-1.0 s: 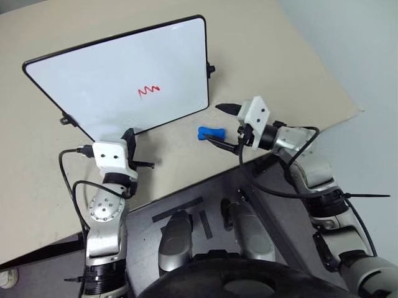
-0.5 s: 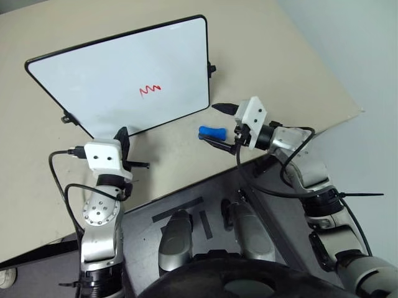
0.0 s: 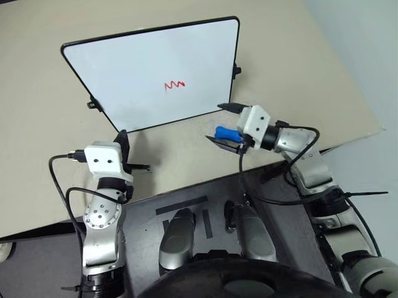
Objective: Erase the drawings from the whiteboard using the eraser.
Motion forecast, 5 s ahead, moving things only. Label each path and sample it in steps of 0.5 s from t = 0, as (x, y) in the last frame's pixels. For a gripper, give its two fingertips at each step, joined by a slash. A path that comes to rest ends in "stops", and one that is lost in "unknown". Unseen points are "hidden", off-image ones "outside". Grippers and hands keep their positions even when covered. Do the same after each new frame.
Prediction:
blue bone-shaped eraser: (229, 135) (226, 134) (226, 134) (226, 133) (227, 132) (227, 131) (200, 103) (181, 88) (179, 73) (182, 96) (182, 75)
left gripper: (123, 130)/(125, 130) (134, 130)/(136, 130) (136, 128)/(137, 128) (137, 126)/(139, 126) (139, 125)/(141, 125) (139, 124)/(141, 124) (140, 128)/(142, 128) (138, 128)/(140, 128) (139, 126)/(141, 126) (140, 122)/(142, 122) (140, 122)/(142, 122)
right gripper: (217, 106)/(206, 136) (229, 126)/(220, 153) (227, 127)/(220, 147) (225, 129)/(220, 140) (225, 127)/(220, 139) (226, 126)/(221, 135) (195, 97)/(193, 107) (176, 81)/(175, 92) (175, 65)/(175, 76) (177, 89)/(178, 99) (178, 66)/(178, 78)

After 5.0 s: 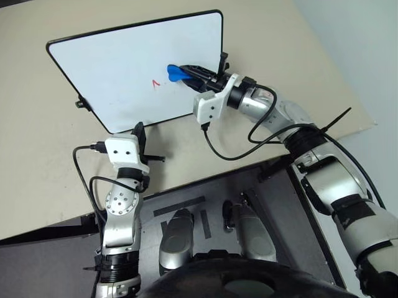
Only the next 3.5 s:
blue bone-shaped eraser: (182, 75) (178, 89) (173, 97) (171, 99) (166, 100) (178, 108) (208, 128) (223, 136)
left gripper: (140, 122)/(142, 122) (141, 121)/(142, 121) (141, 121)/(143, 121) (142, 120)/(144, 120) (142, 120)/(144, 120) (141, 120)/(143, 120) (137, 119)/(140, 119) (132, 114)/(135, 114)
right gripper: (178, 66)/(178, 78) (175, 82)/(176, 92) (169, 89)/(171, 100) (167, 92)/(169, 102) (162, 93)/(165, 103) (172, 98)/(173, 112) (198, 108)/(196, 134) (212, 103)/(206, 136)

